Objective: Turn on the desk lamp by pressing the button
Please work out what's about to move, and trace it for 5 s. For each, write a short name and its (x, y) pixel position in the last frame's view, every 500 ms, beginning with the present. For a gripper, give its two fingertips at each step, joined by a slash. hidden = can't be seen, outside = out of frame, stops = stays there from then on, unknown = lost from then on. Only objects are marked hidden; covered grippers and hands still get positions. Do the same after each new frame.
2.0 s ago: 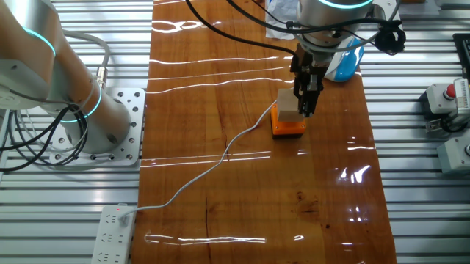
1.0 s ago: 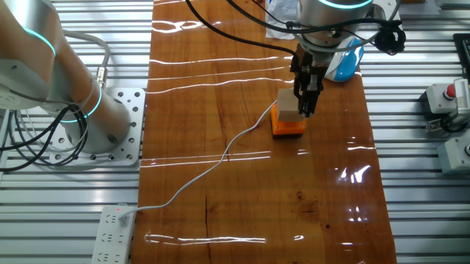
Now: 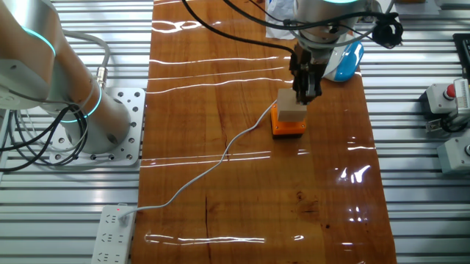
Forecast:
gripper: (299, 88)/(301, 107) (299, 98)/(299, 98) (299, 98)/(299, 98) (301, 93)/(301, 93) (313, 75)/(313, 75) (325, 62)/(325, 62) (325, 65)/(325, 65) (326, 67)/(326, 67) stops

